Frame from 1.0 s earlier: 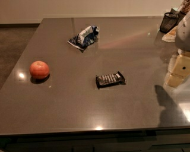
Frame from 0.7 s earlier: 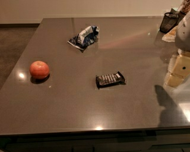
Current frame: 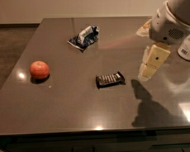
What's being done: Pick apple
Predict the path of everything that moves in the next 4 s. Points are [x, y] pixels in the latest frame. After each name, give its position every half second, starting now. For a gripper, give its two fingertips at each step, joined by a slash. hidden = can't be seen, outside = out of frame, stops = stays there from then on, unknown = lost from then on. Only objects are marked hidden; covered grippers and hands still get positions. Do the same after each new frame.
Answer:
robot gripper: [142, 80]/[137, 33] [111, 78]/[111, 33] [81, 79]/[86, 37] [64, 81]/[72, 42] [47, 85]/[58, 48] [41, 85]/[52, 52] [35, 85]/[46, 55] [32, 83]/[41, 58] [35, 76]/[41, 60]

